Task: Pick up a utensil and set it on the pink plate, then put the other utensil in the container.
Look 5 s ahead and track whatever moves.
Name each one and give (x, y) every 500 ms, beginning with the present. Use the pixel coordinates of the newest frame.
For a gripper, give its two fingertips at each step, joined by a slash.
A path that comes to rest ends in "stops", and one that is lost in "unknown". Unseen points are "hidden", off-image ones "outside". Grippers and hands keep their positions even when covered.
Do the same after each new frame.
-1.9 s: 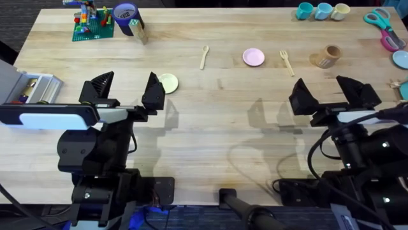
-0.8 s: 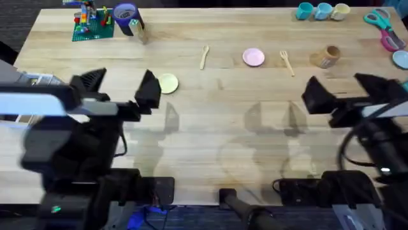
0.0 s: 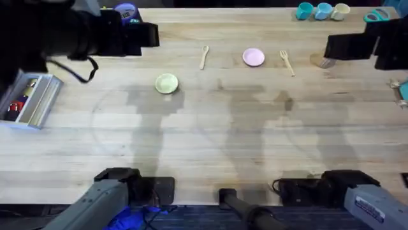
robot's left gripper: (108, 37)/(148, 37) (123, 47)/(159, 46) (124, 46)/(159, 45) (124, 46)/(159, 44) (124, 46)/(159, 44) (124, 48)/(159, 47) stops
robot's right gripper: (332, 46)/(379, 44) (320, 59)/(362, 57) (322, 48)/(364, 46) (305, 41)/(341, 39) (289, 43)/(320, 41) (288, 39)/(318, 37) (283, 43)/(311, 42) (280, 54)/(307, 52) (277, 63)/(301, 62) (279, 63)/(294, 63) (284, 63)/(288, 63)

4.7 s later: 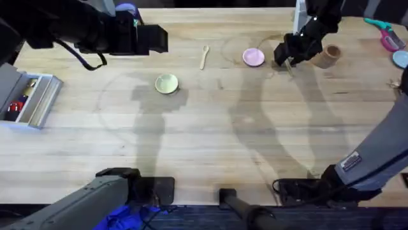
wooden fork: (287, 63) (287, 62) (287, 61) (283, 49) (269, 39) (262, 40) (259, 44) (257, 47) (256, 50) stops
robot's right gripper: (281, 63)/(290, 63) (285, 63)/(288, 63) (286, 63)/(287, 63) (290, 40)/(290, 40) (265, 36)/(265, 36) (263, 37)/(263, 37) (260, 43)/(260, 43) (257, 44)/(257, 44) (255, 49)/(255, 49) stops

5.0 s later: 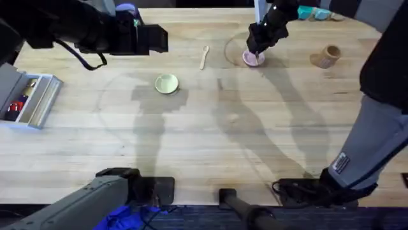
robot's left gripper: (124, 49)/(159, 48) (124, 49)/(159, 48) (124, 49)/(159, 48) (124, 49)/(159, 48) (124, 49)/(159, 48) (124, 49)/(159, 48) (123, 42)/(159, 41) (126, 40)/(161, 44) (156, 32)/(185, 41) (162, 39)/(190, 47) (169, 34)/(196, 38)
robot's right gripper: (256, 50)/(256, 50) (254, 51)/(257, 50) (254, 51)/(257, 50) (249, 43)/(274, 36) (256, 36)/(284, 27) (289, 8)/(324, 4) (340, 4)/(382, 7) (385, 3)/outside (391, 22)/outside (388, 18)/outside (385, 21)/outside

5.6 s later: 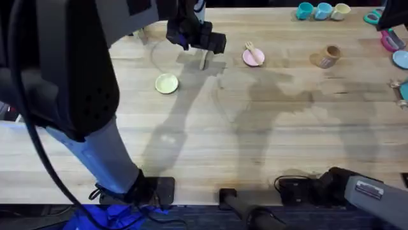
wooden spoon: (204, 57) (204, 57) (204, 57) (204, 57) (204, 57) (204, 57) (206, 54) (219, 39) (231, 25) (255, 13) (295, 7)
robot's left gripper: (190, 46)/(215, 50) (191, 57)/(214, 60) (192, 54)/(216, 57) (190, 54)/(214, 58) (190, 53)/(214, 58) (194, 51)/(211, 54) (200, 52)/(205, 52) (201, 50)/(202, 50) (215, 33)/(215, 33) (257, 5)/(257, 5) outside

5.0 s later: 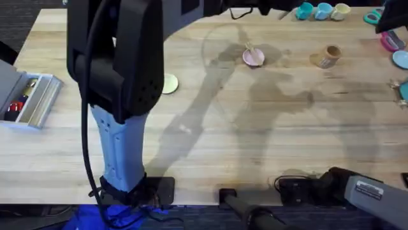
wooden spoon: (295, 7) hidden hidden hidden hidden (348, 3) (354, 8) (365, 15) (364, 16) (365, 20) (363, 27)
robot's left gripper: outside outside outside outside outside outside (354, 4)/(355, 4) (371, 10)/(371, 10) (375, 5)/(375, 5) (365, 16)/(365, 16) (362, 27)/(362, 27)
robot's right gripper: (383, 27)/outside (384, 24)/outside (384, 23)/outside (377, 27)/outside (374, 41)/outside (358, 56)/(403, 60) (368, 50)/outside (371, 49)/outside stops

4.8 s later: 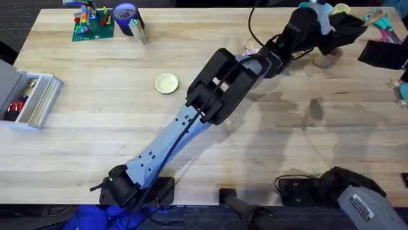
wooden spoon: (366, 25) (359, 31) (353, 34) (349, 37) (346, 41) (343, 45) (340, 48) (338, 48) stops
robot's left gripper: (366, 22)/(366, 22) (360, 29)/(360, 29) (355, 31)/(355, 31) (349, 33)/(349, 33) (348, 38)/(348, 38) (345, 43)/(345, 43) (343, 44)/(344, 45) (339, 35)/(356, 48) (316, 17)/(336, 27) (294, 9)/(318, 15) outside

